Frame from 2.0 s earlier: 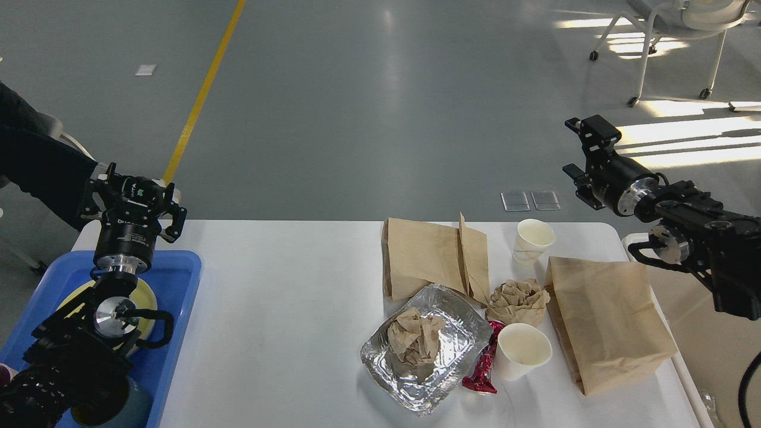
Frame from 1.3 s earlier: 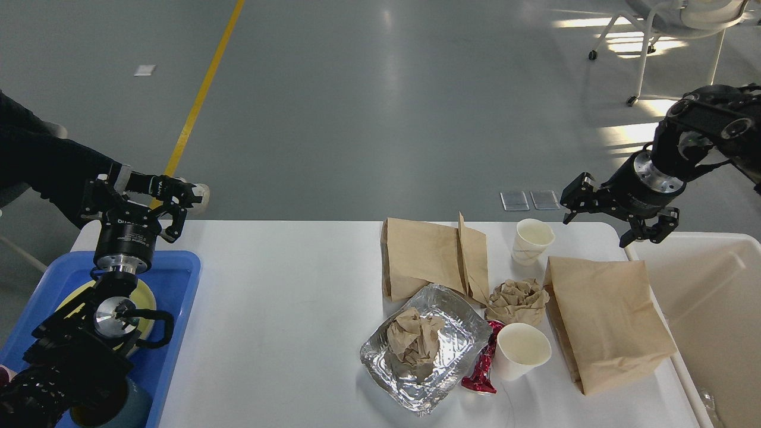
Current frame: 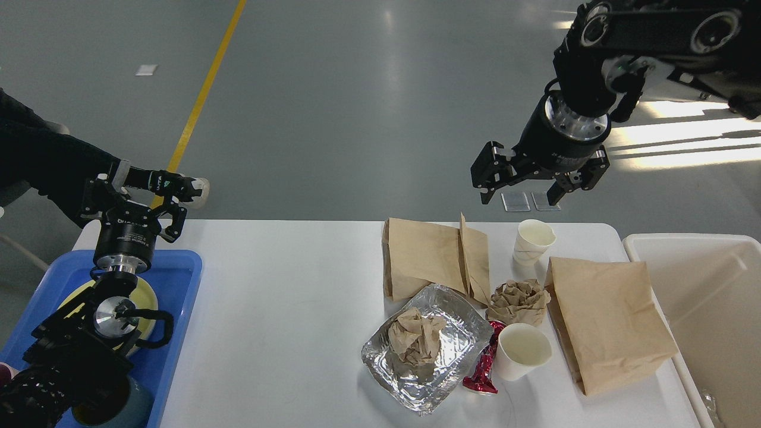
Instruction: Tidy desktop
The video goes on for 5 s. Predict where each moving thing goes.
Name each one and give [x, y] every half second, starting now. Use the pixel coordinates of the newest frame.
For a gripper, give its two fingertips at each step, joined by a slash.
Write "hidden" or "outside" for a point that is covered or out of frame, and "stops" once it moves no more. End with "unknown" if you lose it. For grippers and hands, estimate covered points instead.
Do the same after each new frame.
folded brown paper bag: [435, 259] [435, 259] [435, 259] [435, 259] [435, 259] [435, 259] [435, 259] [435, 259] [436, 259] [435, 257] [438, 232]
robot's right gripper: [484, 206]/[543, 208] [460, 240]/[508, 247] [436, 266]/[486, 277] [426, 269]/[476, 279] [421, 279]/[471, 287] [417, 279]/[466, 282] [437, 279]/[483, 280] [461, 272]/[504, 275] [475, 275]/[496, 277] [475, 282]/[475, 282] [463, 263]/[463, 263]

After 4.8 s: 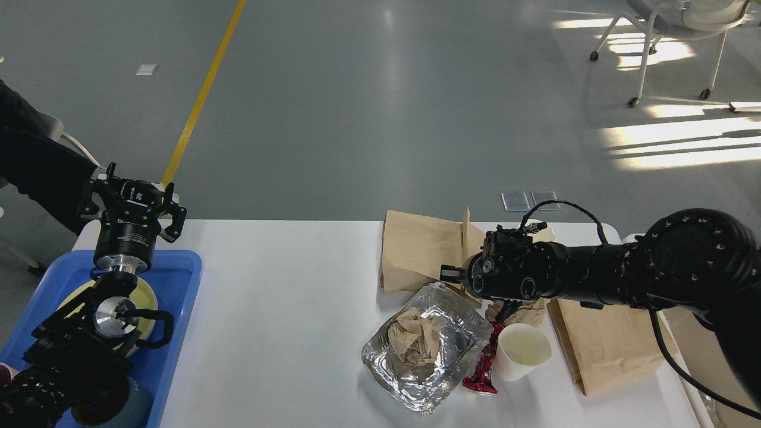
folded brown paper bag: [434, 254] [445, 199] [528, 216] [632, 257] [737, 297] [721, 345] [708, 383] stops
robot's right gripper: [467, 277]/[467, 277] [464, 200]/[464, 200] [513, 108]/[513, 108] [733, 168]/[733, 168] outside [711, 243]/[756, 280] [568, 172]/[623, 181] [497, 228]/[562, 223] [509, 314]/[569, 318] [536, 352]/[587, 363] [558, 368]/[558, 368]

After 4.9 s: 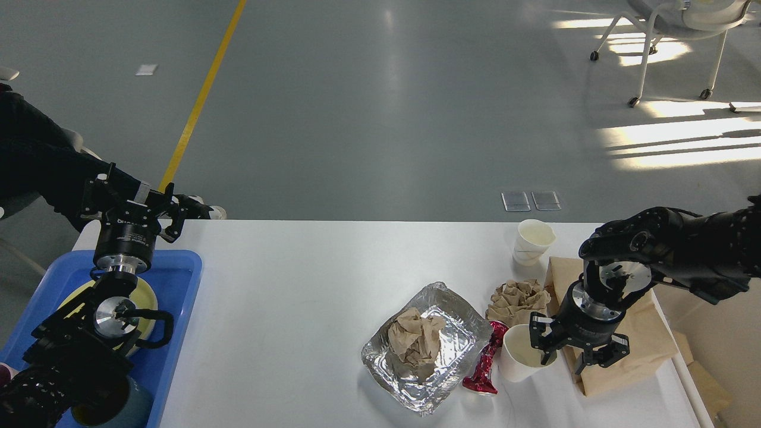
white paper cup: [527, 353] [539, 353] [546, 227] [615, 191] [700, 239] [727, 369] hidden hidden hidden hidden hidden
robot's right gripper: [556, 364]/[562, 366] [560, 359]/[560, 359] [569, 256]/[569, 256] [614, 168]/[614, 168] [740, 262]/[745, 266] [749, 292]/outside [634, 175]/[686, 203] [532, 164]/[595, 179] [587, 232]/[645, 252] [641, 285]/[700, 300] [625, 282]/[677, 296]

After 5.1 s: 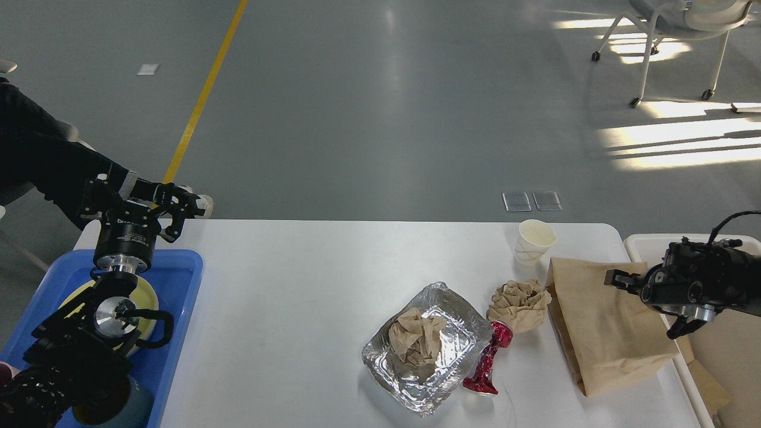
large flat brown paper bag: [609, 322] [615, 325] [628, 329] [659, 304] [653, 179] [722, 147] [754, 289] [741, 360] [733, 382] stops
robot's right gripper: [627, 283]/[677, 296] [641, 296]/[668, 304] [658, 306]/[658, 306] [694, 262]/[694, 262] [680, 123]/[680, 123] outside outside outside [645, 204]/[695, 230] [506, 198]/[562, 218] [463, 240]/[519, 250]

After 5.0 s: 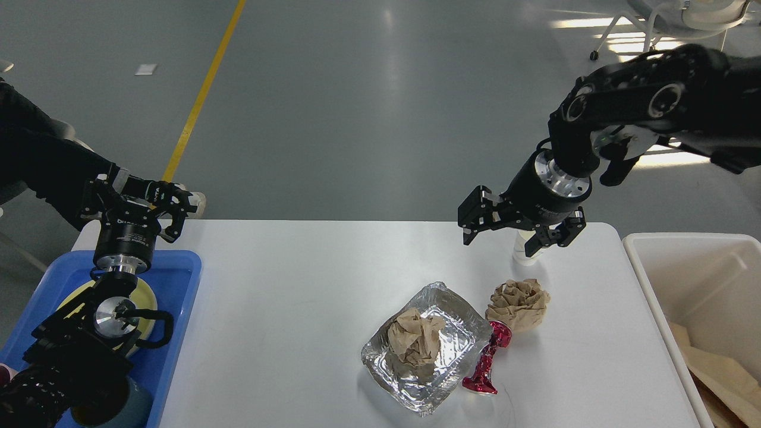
aluminium foil tray: [427, 348] [427, 348] [427, 348] [427, 348] [427, 348] [427, 348] [427, 348] [431, 340] [426, 313] [417, 288] [406, 252]
crushed red can: [486, 358] [486, 358] [486, 358] [486, 358] [486, 358] [486, 358] [487, 360] [493, 361] [504, 369] [497, 362] [496, 361]
robot's right gripper: [464, 240]/[520, 250] [409, 222]/[460, 221] [370, 282]/[419, 268] [379, 360]/[426, 340] [381, 387]/[425, 364] [370, 403]/[414, 381] [375, 396]/[399, 382] [396, 376]/[397, 375] [385, 336]/[385, 336] [377, 310]/[377, 310] [370, 277]/[370, 277]

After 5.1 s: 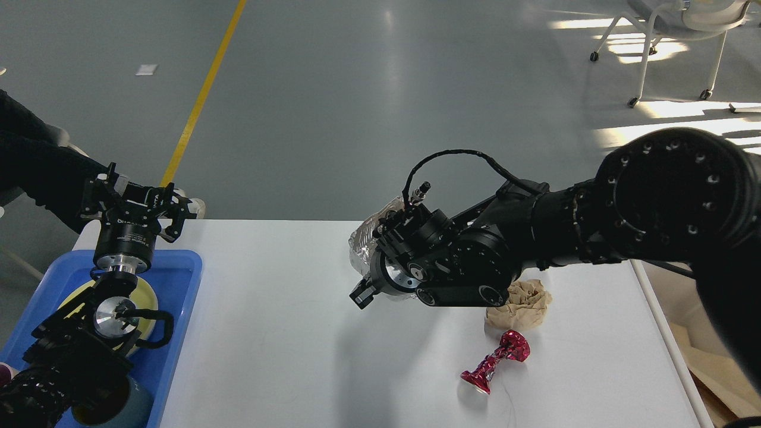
aluminium foil tray: [404, 247] [443, 178] [609, 163] [708, 245] [699, 352] [673, 328] [673, 328] [673, 328] [673, 328] [673, 328] hidden
robot's right gripper: [372, 267]/[372, 267] [426, 185]/[426, 185] [593, 177]/[593, 177] [674, 250]/[693, 250] [669, 278]/[725, 291] [609, 198]/[656, 227] [574, 214]/[629, 238] [491, 331]/[537, 360] [462, 342]/[503, 371] [486, 363]/[486, 363] [489, 363]/[489, 363]

